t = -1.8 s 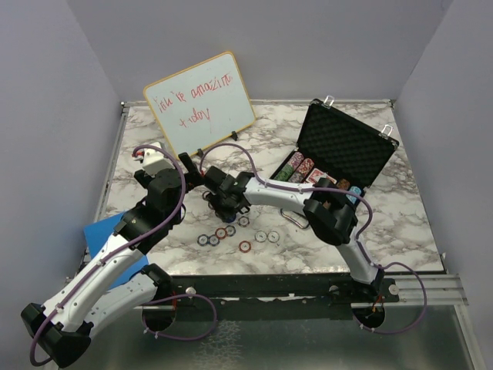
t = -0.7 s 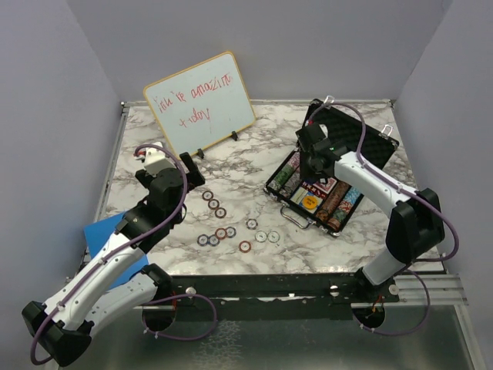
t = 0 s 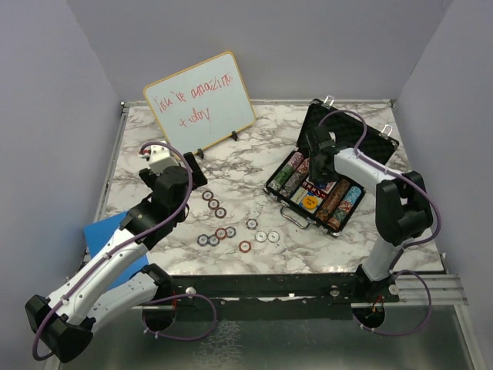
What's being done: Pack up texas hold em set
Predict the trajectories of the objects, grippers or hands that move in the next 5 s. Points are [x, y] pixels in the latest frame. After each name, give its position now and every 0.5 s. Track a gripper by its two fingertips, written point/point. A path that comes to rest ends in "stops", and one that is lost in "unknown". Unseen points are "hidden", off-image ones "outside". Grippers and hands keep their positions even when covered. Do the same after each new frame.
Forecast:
black poker case: [331, 170] [331, 170] [331, 170] [331, 170] [331, 170] [327, 163] stops
blue blind button: [322, 183] [322, 183] hidden hidden hidden [313, 176] hidden [313, 176] stops
robot's left gripper: [168, 175]/[196, 165] [177, 176]/[205, 167] [182, 177]/[210, 169] [183, 177]/[211, 170] [183, 178]/[211, 171] [183, 178]/[211, 171] [182, 178]/[210, 171] [173, 176]/[201, 168] [174, 184]/[202, 175] [175, 190]/[202, 181] [176, 191]/[202, 182]
robot's right gripper: [318, 181]/[328, 181] [312, 177]/[330, 177] [289, 204]/[299, 199] [291, 206]/[293, 204] [292, 204]/[292, 204] [281, 190]/[281, 190] [268, 180]/[277, 175] [240, 213]/[252, 204] [242, 228]/[254, 218] [244, 227]/[257, 218] [245, 225]/[260, 214]

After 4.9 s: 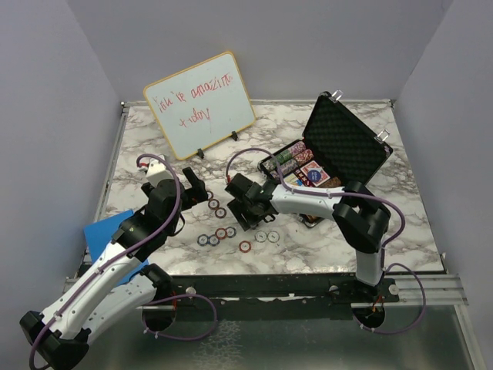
dark gray poker chip: [251, 224] [251, 224] [251, 224] [251, 224] [251, 225] [250, 228] [249, 231] hidden [249, 231] [250, 227] [249, 212]
robot's left gripper: [175, 191]/[202, 181] [176, 191]/[202, 182] [176, 192]/[202, 182] [176, 193]/[203, 184] [177, 193]/[203, 184] [182, 198]/[208, 190] [206, 209]/[229, 205] [193, 207]/[215, 198] [189, 208]/[212, 198] [190, 208]/[213, 198] [206, 207]/[228, 203]
robot's right gripper: [245, 225]/[260, 215] [245, 230]/[259, 219] [242, 225]/[252, 218] [243, 226]/[257, 216] [246, 224]/[255, 219] [255, 219]/[262, 216] [257, 210]/[270, 205] [247, 236]/[260, 226] [245, 232]/[253, 226] [248, 229]/[255, 224] [249, 201]/[257, 200]

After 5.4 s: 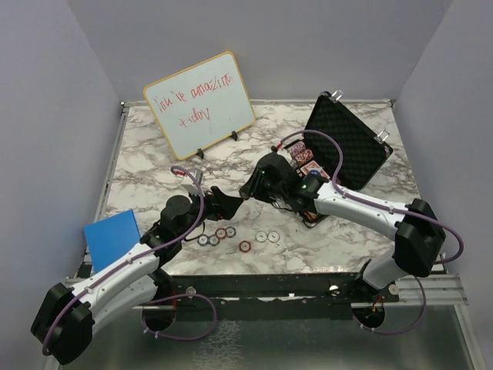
dark gray poker chip: [245, 196] [241, 194] [239, 192] [246, 191] [259, 193] [260, 204] [261, 200] [264, 180] hidden hidden hidden
robot's left gripper: [225, 196]/[242, 198] [233, 193]/[242, 195] [237, 194]/[239, 195] [242, 187]/[242, 187] [257, 197]/[257, 197] [258, 206]/[258, 206] [257, 202]/[259, 209] [212, 191]/[233, 187] [187, 200]/[212, 192] stops
robot's right gripper: [244, 190]/[251, 193] [240, 191]/[247, 194] [238, 190]/[244, 193] [243, 180]/[257, 179] [258, 199]/[266, 187] [263, 211]/[263, 207] [258, 201]/[258, 201] [267, 177]/[267, 177] [277, 159]/[277, 159] [280, 164]/[280, 164] [278, 168]/[282, 166]

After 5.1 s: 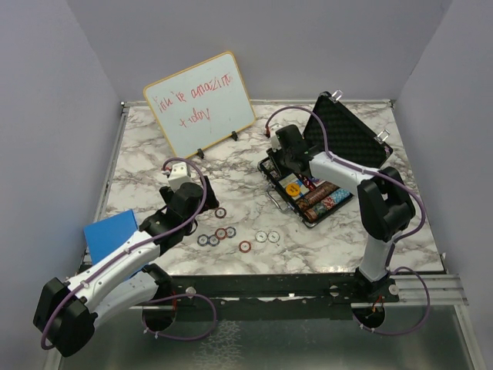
robot's left gripper: [186, 197]/[212, 191] [186, 197]/[212, 191] [186, 198]/[212, 192] [186, 198]/[212, 192] [186, 200]/[212, 193] [183, 219]/[208, 208] [171, 213]/[195, 198] [161, 209]/[184, 193] [159, 209]/[182, 193] stops
robot's right gripper: [278, 169]/[283, 166] [278, 166]/[278, 166] [275, 169]/[277, 168] [273, 168]/[274, 167] [273, 171]/[273, 171] [271, 167]/[276, 166] [239, 221]/[246, 211] [229, 242]/[234, 230] [227, 234]/[232, 224] [233, 225]/[238, 219] [245, 221]/[255, 211]

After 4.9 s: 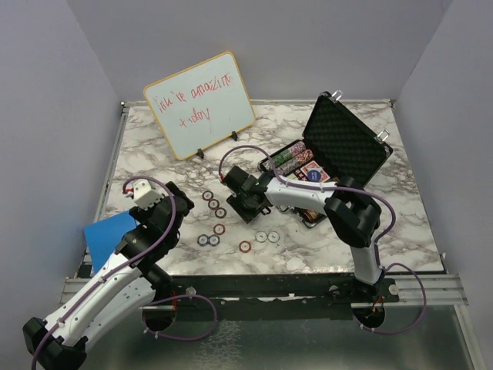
blue poker chip: [203, 240] [203, 240] [203, 240] hidden hidden hidden hidden [252, 211] [252, 211] [252, 211] hidden
robot's left gripper: [158, 208]/[182, 192] [135, 181]/[162, 165] [128, 174]/[158, 159] [132, 175]/[162, 160] [136, 175]/[166, 161] [135, 174]/[165, 160] [136, 174]/[165, 160] [140, 173]/[169, 159] stops
robot's right gripper: [247, 219]/[255, 212] [222, 230]/[233, 218] [197, 242]/[206, 227] [200, 248]/[207, 232] [201, 243]/[204, 235] [208, 231]/[213, 223] [236, 205]/[242, 199] [246, 205]/[252, 200] [249, 210]/[255, 205] [247, 213]/[257, 205] [221, 232]/[233, 219]

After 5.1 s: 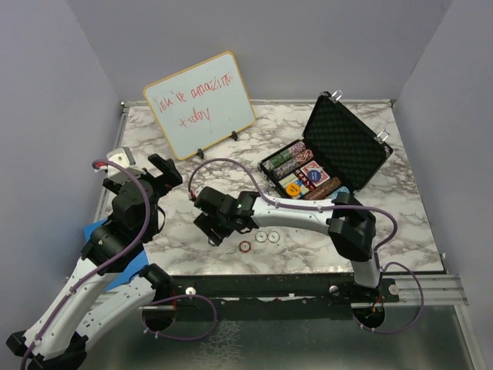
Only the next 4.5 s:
blue poker chip: [213, 240] hidden hidden hidden hidden hidden [228, 213] [209, 217] stops
robot's right gripper: [214, 238]/[227, 224] [211, 245]/[223, 234] [210, 244]/[218, 235] [212, 241]/[219, 235] [228, 233]/[235, 227] [254, 207]/[262, 203] [252, 208]/[259, 204] [244, 206]/[255, 200] [208, 214]/[218, 206] [203, 215]/[211, 208]

